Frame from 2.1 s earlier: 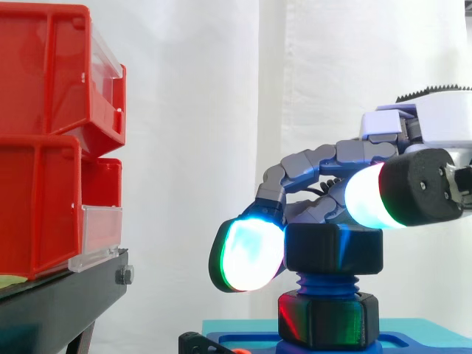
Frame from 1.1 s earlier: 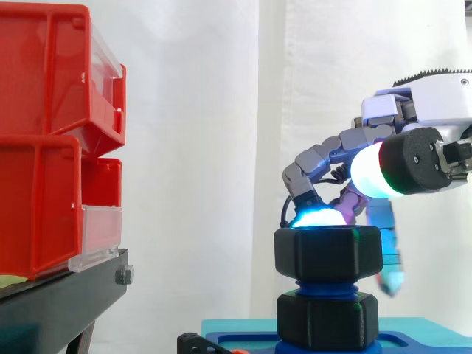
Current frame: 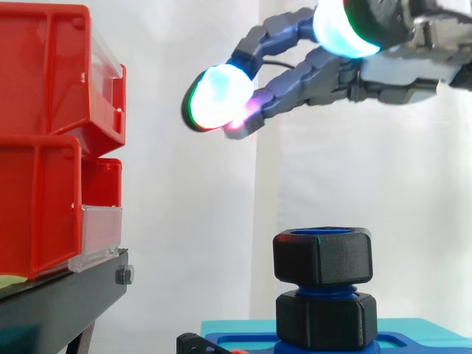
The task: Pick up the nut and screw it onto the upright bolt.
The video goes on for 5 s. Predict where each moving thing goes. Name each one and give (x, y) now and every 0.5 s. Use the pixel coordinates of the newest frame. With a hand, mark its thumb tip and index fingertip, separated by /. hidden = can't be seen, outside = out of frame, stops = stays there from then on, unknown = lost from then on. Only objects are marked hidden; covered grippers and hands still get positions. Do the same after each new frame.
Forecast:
five-fingered robot hand: (317, 27)/(201, 124) (338, 97)/(227, 191) (359, 166)/(254, 257) (373, 215)/(281, 304) (358, 181)/(306, 269) (342, 148)/(331, 234) (329, 118)/(268, 209) (328, 105)/(210, 200) (344, 137)/(209, 229) (353, 172)/(233, 266) (348, 164)/(256, 276)

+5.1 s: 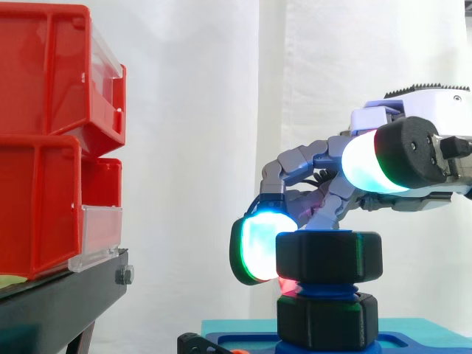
five-fingered robot hand: (347, 163)/(261, 278) (339, 140)/(290, 262) (323, 91)/(251, 206) (308, 43)/(212, 149) (303, 26)/(186, 128) (324, 82)/(197, 185) (350, 149)/(226, 252) (356, 172)/(241, 268) (351, 159)/(260, 262) (347, 141)/(300, 252) (359, 147)/(355, 243)

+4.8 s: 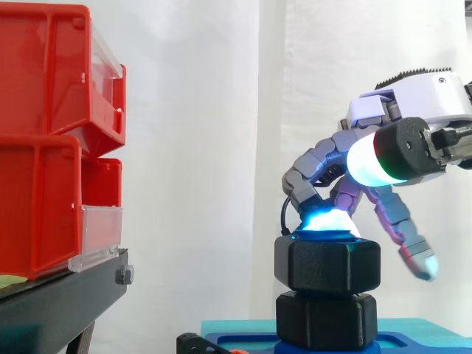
five-fingered robot hand: (352, 162)/(345, 257) (358, 108)/(319, 210) (355, 90)/(252, 198) (361, 162)/(237, 265) (364, 202)/(233, 303) (361, 196)/(242, 298) (359, 177)/(250, 284) (357, 169)/(256, 274) (364, 181)/(264, 276) (390, 188)/(293, 273) (412, 175)/(356, 259)

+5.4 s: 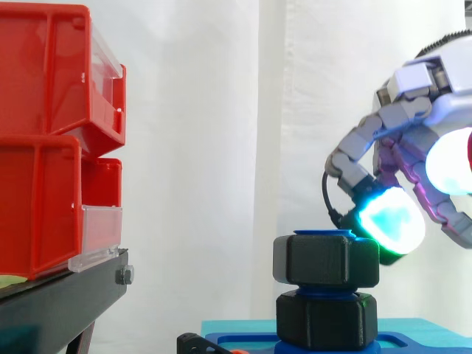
five-fingered robot hand: (431, 165)/(407, 247) (387, 37)/(315, 144) (368, 2)/(247, 109) (367, 17)/(234, 124) (362, 91)/(232, 187) (377, 148)/(248, 235) (369, 166)/(244, 251) (352, 187)/(228, 265) (351, 188)/(239, 274) (353, 193)/(264, 278) (358, 203)/(309, 276)

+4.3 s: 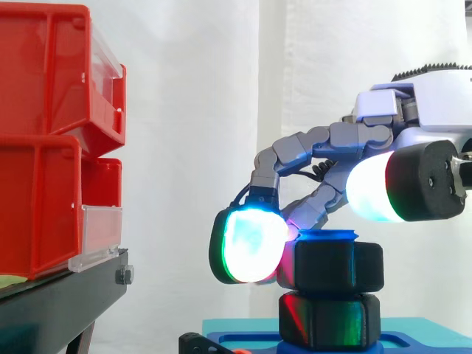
five-fingered robot hand: (351, 189)/(246, 280) (356, 199)/(291, 277) (361, 209)/(336, 274) (339, 145)/(274, 221) (326, 122)/(199, 187) (342, 177)/(186, 225) (359, 224)/(203, 271) (368, 230)/(234, 297) (360, 208)/(254, 286) (354, 190)/(276, 269) (350, 195)/(292, 268)

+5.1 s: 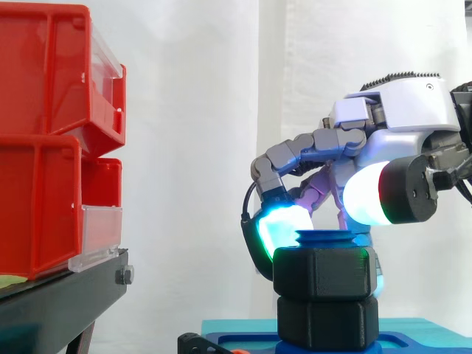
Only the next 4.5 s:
five-fingered robot hand: (348, 197)/(294, 268) (341, 185)/(319, 252) (341, 174)/(274, 243) (341, 163)/(230, 234) (346, 164)/(207, 237) (359, 182)/(215, 261) (364, 200)/(225, 282) (363, 215)/(238, 301) (359, 208)/(264, 308) (354, 193)/(317, 291)

